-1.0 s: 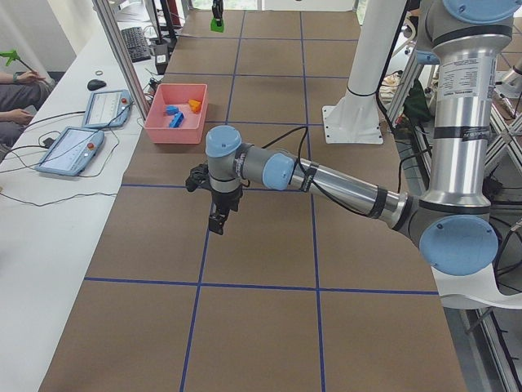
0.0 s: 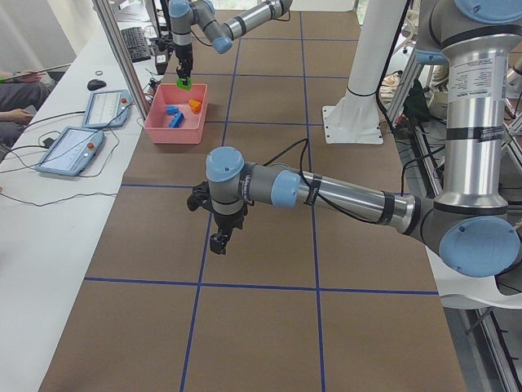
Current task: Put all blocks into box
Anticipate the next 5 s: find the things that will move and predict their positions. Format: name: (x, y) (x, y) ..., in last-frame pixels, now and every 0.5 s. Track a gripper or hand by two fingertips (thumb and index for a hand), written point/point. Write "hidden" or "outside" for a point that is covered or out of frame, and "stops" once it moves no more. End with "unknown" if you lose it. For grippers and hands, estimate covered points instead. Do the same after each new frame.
green block: (184, 83) (187, 100) (189, 108) (192, 115) (194, 121) stops
reacher stick with green handle: (33, 73) (33, 74) (31, 74) (28, 74) (26, 73) (25, 75) (24, 77) stops
human hand on the right: (37, 73)/(43, 77) (36, 72)/(43, 76) (35, 73)/(41, 78) (33, 74)/(38, 80) (32, 75)/(37, 82) (32, 77)/(37, 84) stops
robot's left gripper: (222, 252)/(238, 229) (223, 252)/(238, 229) (224, 254)/(239, 231) (230, 262)/(244, 238) (237, 278)/(249, 252) (238, 282)/(247, 253) (238, 284)/(247, 254) (237, 281)/(247, 251) (241, 277)/(251, 248) (245, 274)/(255, 245) (247, 276)/(257, 246)
robot's right gripper: (189, 82)/(192, 79) (191, 102)/(194, 98) (195, 110)/(201, 104) (196, 102)/(204, 93) (199, 73)/(205, 64) (213, 44)/(216, 36) (240, 18)/(239, 11) (266, 9)/(264, 2) (278, 8)/(276, 1) stops

